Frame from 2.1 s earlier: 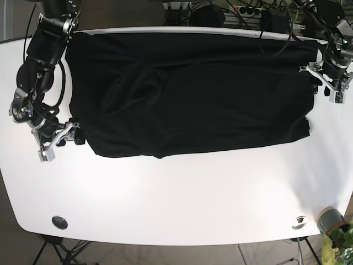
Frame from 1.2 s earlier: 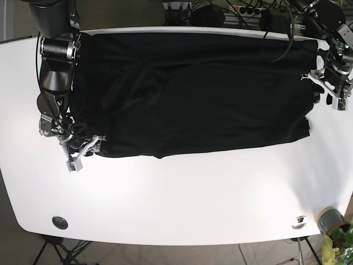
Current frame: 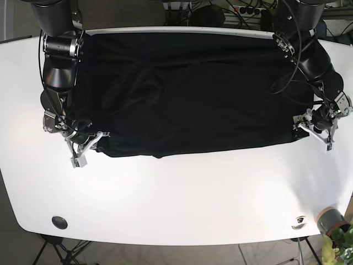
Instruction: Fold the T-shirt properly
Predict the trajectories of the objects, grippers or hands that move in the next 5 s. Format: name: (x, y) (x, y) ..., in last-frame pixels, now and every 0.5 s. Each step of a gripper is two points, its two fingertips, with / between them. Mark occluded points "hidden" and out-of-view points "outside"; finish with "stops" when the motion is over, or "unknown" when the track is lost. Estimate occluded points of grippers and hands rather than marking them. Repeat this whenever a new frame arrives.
black T-shirt: (186, 92) (186, 92) (186, 92) (190, 98) (189, 98) (186, 82) (185, 77) (184, 73) stops
robot's left gripper: (315, 133)/(296, 137) (308, 133)/(299, 135) (305, 138)/(304, 138) (313, 152)/(312, 152) (317, 148)/(317, 147) (318, 119)/(317, 119) (317, 103)/(316, 103) (318, 91)/(312, 90) (332, 109)/(316, 106) (310, 108)/(295, 104) (307, 96)/(292, 94)
robot's right gripper: (106, 147)/(104, 148) (106, 148)/(104, 148) (105, 148)/(104, 148) (102, 155)/(100, 156) (85, 146)/(83, 147) (91, 110)/(89, 110) (92, 92)/(90, 92) (97, 81)/(90, 82) (96, 92)/(73, 95) (98, 121)/(77, 122) (122, 115)/(103, 116)

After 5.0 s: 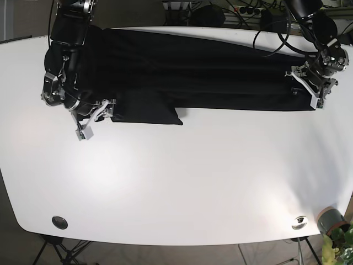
black T-shirt: (184, 73) (184, 73) (185, 72) (185, 71) (185, 71) (186, 70) (186, 70) (186, 70) (189, 72) (192, 84) (189, 102)
robot's left gripper: (307, 96)/(292, 94) (306, 92)/(292, 89) (305, 90)/(291, 88) (307, 90)/(293, 88) (308, 90)/(294, 88) (308, 90)/(294, 88) (309, 90)/(294, 88) (312, 98)/(297, 95) (308, 79)/(293, 75) (306, 81)/(291, 79) (299, 98)/(284, 96)
robot's right gripper: (122, 115)/(103, 116) (139, 111)/(126, 114) (131, 108)/(130, 109) (121, 84)/(119, 84) (112, 73)/(111, 73) (103, 57)/(101, 57) (94, 52)/(91, 52) (118, 67)/(103, 71) (128, 66)/(111, 72) (130, 79)/(114, 84) (118, 104)/(103, 108)

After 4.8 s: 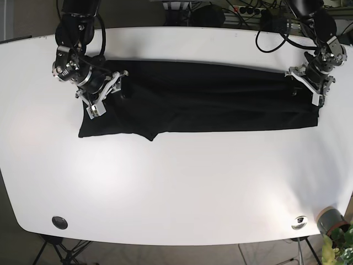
black T-shirt: (191, 98) (186, 107) (186, 107) (186, 107) (186, 107) (186, 107) (186, 108) (186, 108) (183, 107) (168, 107) (162, 107)
robot's left gripper: (303, 92)/(289, 90) (302, 101)/(285, 99) (329, 107)/(311, 109) (328, 99)/(312, 103) (318, 99)/(302, 103) (314, 106)/(298, 110) (311, 110)/(296, 114) (302, 110)/(300, 110) (297, 114)/(295, 114) (251, 118)/(249, 117) (221, 122)/(219, 121)
robot's right gripper: (125, 97)/(110, 101) (118, 106)/(103, 110) (118, 106)/(103, 110) (118, 106)/(103, 110) (118, 106)/(103, 110) (118, 106)/(103, 110) (115, 107)/(104, 109) (115, 106)/(105, 109) stops

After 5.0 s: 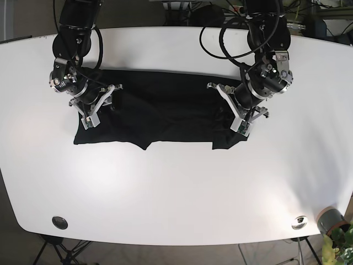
black T-shirt: (162, 107) (161, 107) (160, 107) (160, 106) (160, 106) (160, 106) (160, 106) (159, 106) (156, 109) (153, 109) (151, 109)
robot's left gripper: (221, 122)/(219, 121) (216, 123)/(198, 116) (192, 125)/(171, 113) (223, 137)/(201, 127) (266, 125)/(245, 120) (268, 110)/(248, 103) (267, 98)/(248, 92) (267, 98)/(248, 92) (272, 108)/(252, 101) (272, 105)/(252, 98) (266, 115)/(247, 107)
robot's right gripper: (117, 107)/(107, 109) (118, 107)/(108, 109) (118, 107)/(108, 109) (119, 107)/(109, 109) (142, 120)/(125, 126) (180, 117)/(164, 124) (191, 117)/(176, 122) (192, 119)/(191, 119) (190, 136)/(189, 137) (176, 134)/(173, 135) (168, 136)/(147, 145)

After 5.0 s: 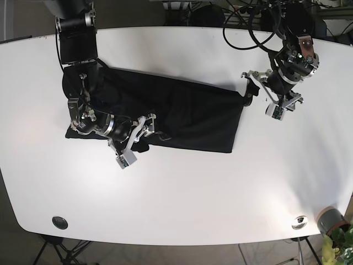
black T-shirt: (151, 109) (151, 109) (152, 109) (153, 109) (154, 109) (149, 111) (145, 113) (144, 114) (145, 114) (151, 114) (154, 114)
robot's left gripper: (266, 115)/(247, 107) (262, 146)/(242, 140) (229, 141)/(227, 139) (231, 132)/(229, 131) (231, 132)/(229, 131) (231, 130)/(228, 129) (216, 125)/(213, 124) (185, 119)/(183, 118) stops
robot's right gripper: (168, 136)/(147, 145) (115, 139)/(93, 139) (66, 125)/(51, 116) (72, 111)/(59, 102) (108, 115)/(92, 110) (102, 110)/(101, 110) (91, 124)/(90, 124) (117, 128)/(115, 129) (135, 121)/(133, 122) (157, 125)/(155, 126) (168, 125)/(149, 128)

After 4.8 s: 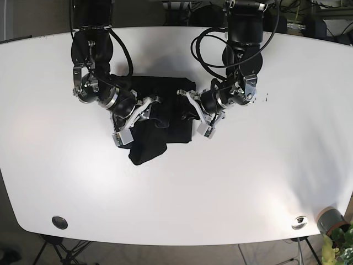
black T-shirt: (154, 115) (154, 113) (154, 111) (152, 107) stops
robot's left gripper: (183, 118)/(181, 117) (183, 118)/(180, 117) (188, 128)/(186, 127) (234, 136)/(232, 135) (247, 135)/(242, 133) (226, 126)/(217, 121) (209, 141)/(200, 136) (219, 134)/(210, 129) (225, 130)/(216, 124) stops
robot's right gripper: (166, 125)/(156, 127) (167, 128)/(145, 135) (142, 122)/(121, 125) (161, 95)/(141, 102) (183, 85)/(163, 96) (173, 98)/(152, 112) (176, 67)/(158, 86) (180, 64)/(164, 85) (171, 68)/(156, 86) (165, 77)/(163, 80) (181, 92)/(179, 94)

